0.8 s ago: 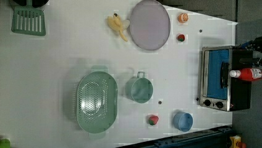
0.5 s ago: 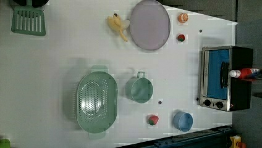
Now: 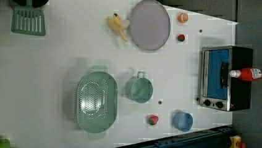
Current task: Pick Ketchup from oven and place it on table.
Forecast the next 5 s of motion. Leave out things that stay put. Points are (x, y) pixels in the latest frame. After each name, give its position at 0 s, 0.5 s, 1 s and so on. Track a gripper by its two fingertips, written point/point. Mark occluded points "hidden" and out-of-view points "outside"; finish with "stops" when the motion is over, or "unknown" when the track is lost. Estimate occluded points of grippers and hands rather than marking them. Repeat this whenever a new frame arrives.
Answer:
red ketchup bottle: (248, 74) (248, 74) (247, 75) (247, 76) (247, 77) (246, 73) (249, 69) (256, 61) (254, 56) (230, 58) (205, 64)
black robot gripper: outside outside outside outside (253, 70)/(250, 86) (253, 67)/(251, 84) (254, 64)/(252, 80) outside outside outside (200, 54)/(212, 70)

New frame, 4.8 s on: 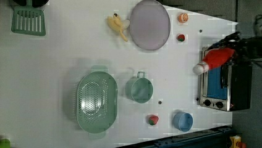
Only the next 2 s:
red ketchup bottle: (215, 59) (190, 72) (173, 80) (170, 79) (168, 77)
black robot gripper: (209, 49)/(221, 66) (186, 63)/(198, 76) (172, 70)/(183, 81) (171, 67)/(181, 80) (199, 57)/(210, 74)

